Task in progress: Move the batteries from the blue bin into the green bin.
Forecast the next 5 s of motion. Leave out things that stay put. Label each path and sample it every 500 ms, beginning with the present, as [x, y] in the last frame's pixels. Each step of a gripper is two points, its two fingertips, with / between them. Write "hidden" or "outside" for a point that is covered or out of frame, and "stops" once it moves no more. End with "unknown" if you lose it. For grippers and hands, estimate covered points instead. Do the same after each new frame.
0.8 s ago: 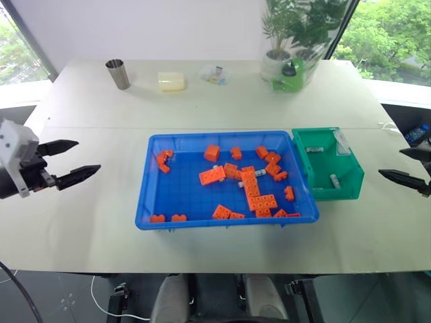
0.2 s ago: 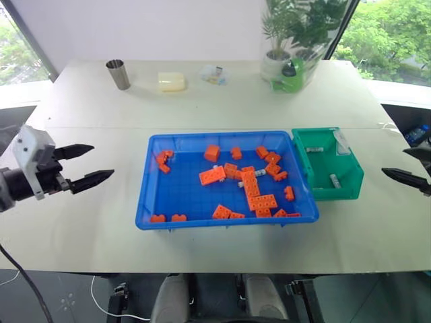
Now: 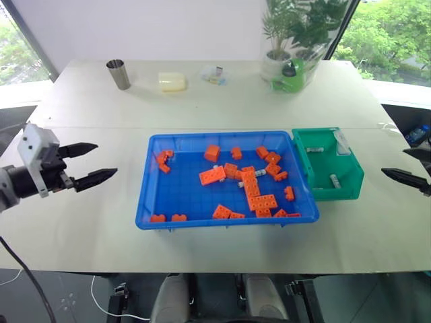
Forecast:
grey battery: [219, 174] [213, 174] [218, 174] [217, 173] hidden hidden [319, 168] hidden [326, 170] stops
long orange toy brick: [212, 176] [207, 176] [211, 175] [210, 175] [195, 181] [190, 185] [185, 190] stops
long orange toy brick: [251, 184] [245, 183] [251, 184] [249, 184] [249, 184] [249, 184] [249, 184] [250, 184] [251, 184] [250, 184] [213, 177]
left gripper: [98, 146]/[118, 169] [129, 147]/[140, 177] [164, 165]/[167, 201] [170, 157]/[174, 193] [172, 151]/[177, 187] [180, 149]/[184, 184] [187, 147]/[191, 181] [190, 149]/[194, 182] [192, 149]/[195, 182] [193, 145]/[196, 178] [192, 143]/[196, 177]
right gripper: [402, 150]/[380, 169] [358, 100]/[343, 129] [211, 149]/[215, 180] [211, 165]/[215, 189] [195, 169]/[199, 189] [260, 153]/[256, 176] [325, 137]/[312, 162] [287, 153]/[269, 172] [261, 170]/[242, 187] [254, 172]/[242, 190] [217, 173]/[208, 188]

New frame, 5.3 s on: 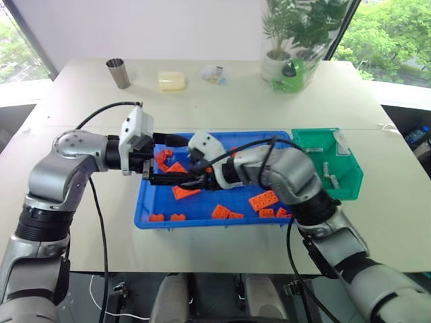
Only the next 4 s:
grey battery: [326, 170] hidden hidden hidden [325, 171] [320, 179] [320, 179] [322, 180] [326, 180]
grey battery: hidden [236, 184] [236, 185] [248, 183] [331, 137] hidden hidden hidden hidden
grey battery: hidden [257, 174] hidden hidden [256, 174] [255, 174] [255, 171] [259, 155] [302, 176]
long orange toy brick: [181, 172] [164, 192] stops
right gripper: [184, 171]/[176, 185] [218, 163]/[211, 187] [236, 178]/[232, 201] [248, 180]/[246, 186] [328, 134]/[324, 141] [302, 128]/[290, 149] [260, 156]/[261, 177] [261, 152]/[260, 159] [316, 146]/[304, 158]

